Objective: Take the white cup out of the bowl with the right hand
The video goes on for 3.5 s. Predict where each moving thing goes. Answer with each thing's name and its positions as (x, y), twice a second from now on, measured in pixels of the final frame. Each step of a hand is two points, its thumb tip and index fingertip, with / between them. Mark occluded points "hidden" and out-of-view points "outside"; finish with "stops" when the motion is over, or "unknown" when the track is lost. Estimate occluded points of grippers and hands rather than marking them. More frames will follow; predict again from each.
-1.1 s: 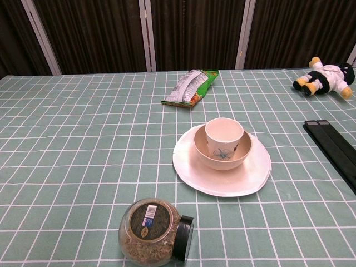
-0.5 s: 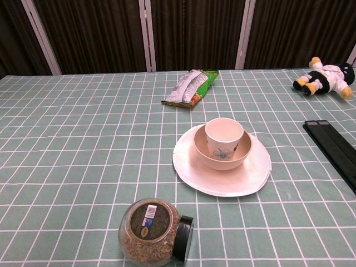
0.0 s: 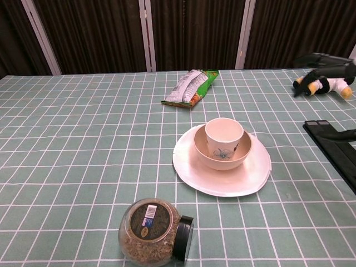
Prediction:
white cup with blue flower: (224, 139) (224, 139) (224, 139) (223, 139) (234, 120) (274, 84) (293, 117) (291, 124)
right robot hand: (318, 134)/(295, 96) (260, 145)/(243, 114) (239, 150)/(230, 129) (233, 144)/(231, 137) (239, 130)/(241, 124) (280, 92)/(282, 86) (299, 123)/(301, 118) (301, 134)/(300, 124)

